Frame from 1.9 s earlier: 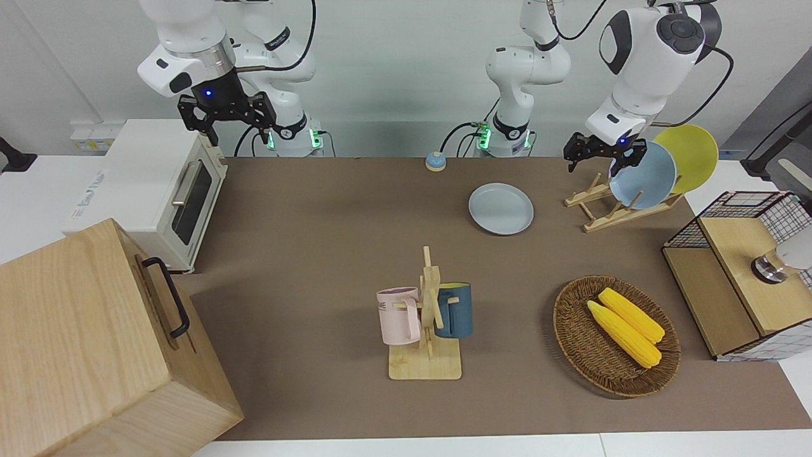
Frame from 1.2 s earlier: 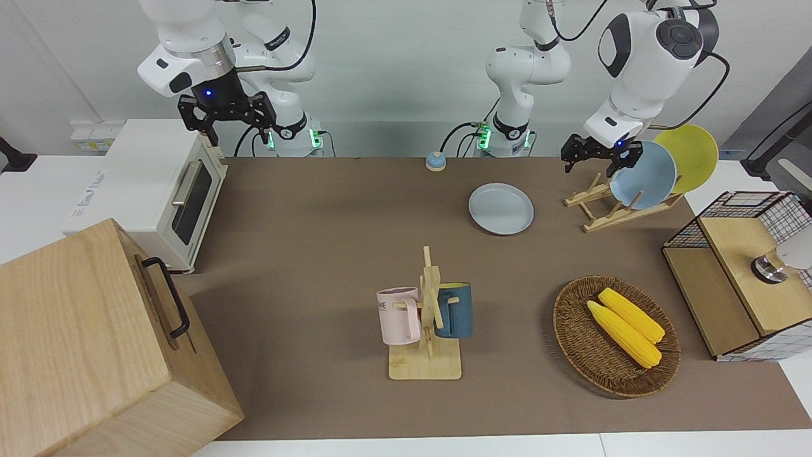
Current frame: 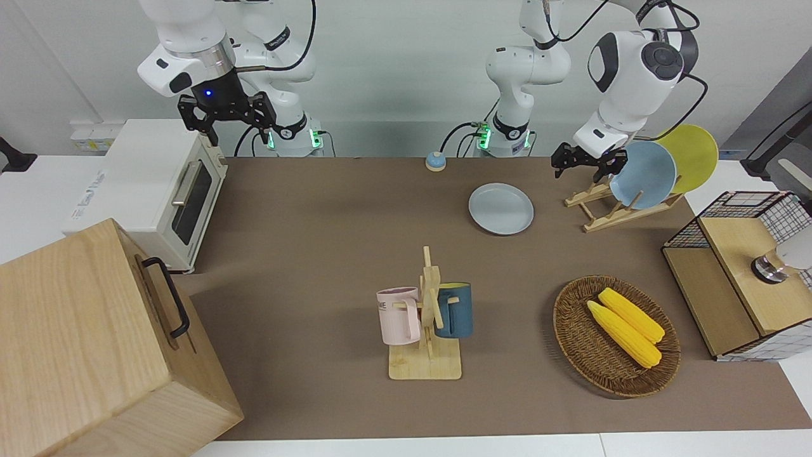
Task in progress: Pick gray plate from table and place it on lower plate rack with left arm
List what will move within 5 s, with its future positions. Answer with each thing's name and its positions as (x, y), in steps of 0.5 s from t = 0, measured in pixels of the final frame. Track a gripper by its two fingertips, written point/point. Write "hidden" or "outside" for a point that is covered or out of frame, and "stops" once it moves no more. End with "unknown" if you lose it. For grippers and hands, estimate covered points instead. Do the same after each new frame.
robot's left gripper: (559, 174)/(595, 178) (550, 181)/(583, 185) (541, 185)/(573, 189) (530, 193)/(561, 197) (522, 199)/(552, 203) (520, 203)/(549, 207) (518, 208)/(547, 211) (518, 211)/(545, 215) (524, 215)/(531, 216) (528, 215)/(528, 215) (536, 204)/(536, 204)

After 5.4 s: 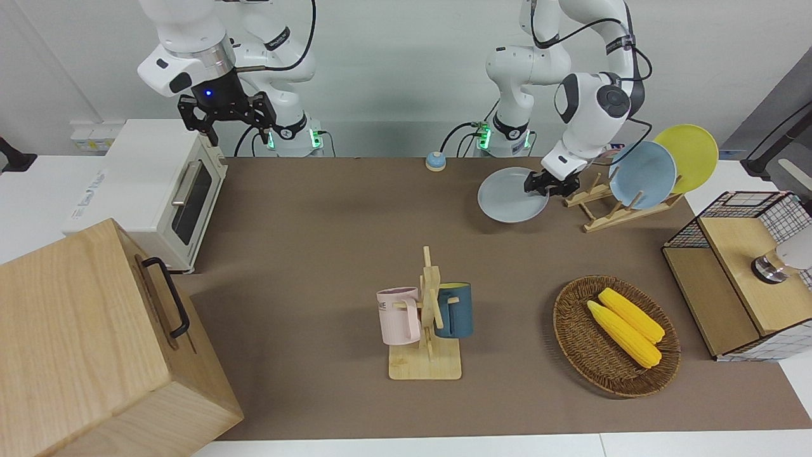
gray plate: (514, 194) (530, 178) (546, 163) (557, 159) (584, 151) (614, 149) (631, 146) (632, 155) (631, 163) (628, 166) (623, 169)
robot's left gripper: (541, 198)/(541, 198) (559, 182)/(559, 182) (577, 164)/(577, 164) (591, 159)/(591, 159) (619, 146)/(619, 146) (651, 136)/(651, 136) (673, 128)/(673, 128) (673, 131)/(673, 131) (665, 137)/(665, 137) (655, 140)/(655, 140) (657, 140)/(657, 140)

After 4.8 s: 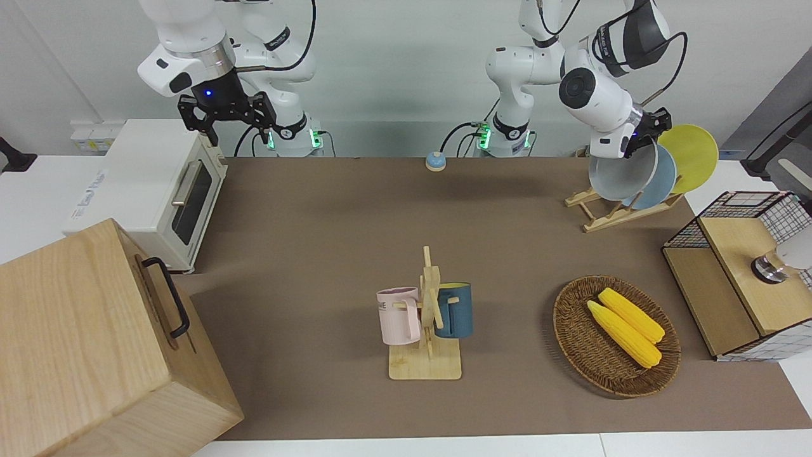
gray plate: (623, 169) (624, 170) (617, 177) (613, 182) (611, 185) (611, 185) (615, 185) (615, 184) (612, 187) (610, 189) (608, 194)
robot's left gripper: (656, 140)/(656, 140) (656, 142)/(656, 142) (646, 148)/(646, 148) (639, 157)/(639, 157) (639, 158)/(639, 158) (643, 157)/(643, 157) (648, 156)/(648, 156) (647, 155)/(647, 155) (643, 156)/(643, 156) (640, 158)/(640, 158) (637, 163)/(637, 163)

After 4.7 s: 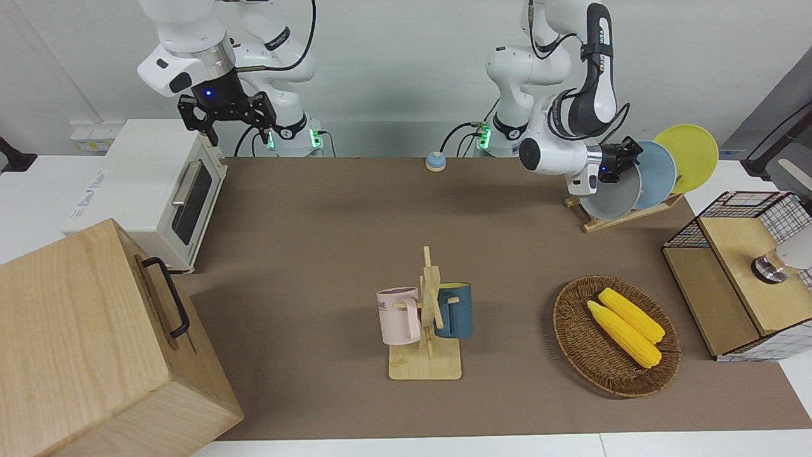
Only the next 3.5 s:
robot's left gripper: (640, 160)/(640, 160) (633, 168)/(633, 168) (630, 172)/(635, 166) (617, 183)/(639, 158) (602, 192)/(628, 169) (594, 195)/(625, 175) (595, 195)/(627, 175) (573, 192)/(608, 176)

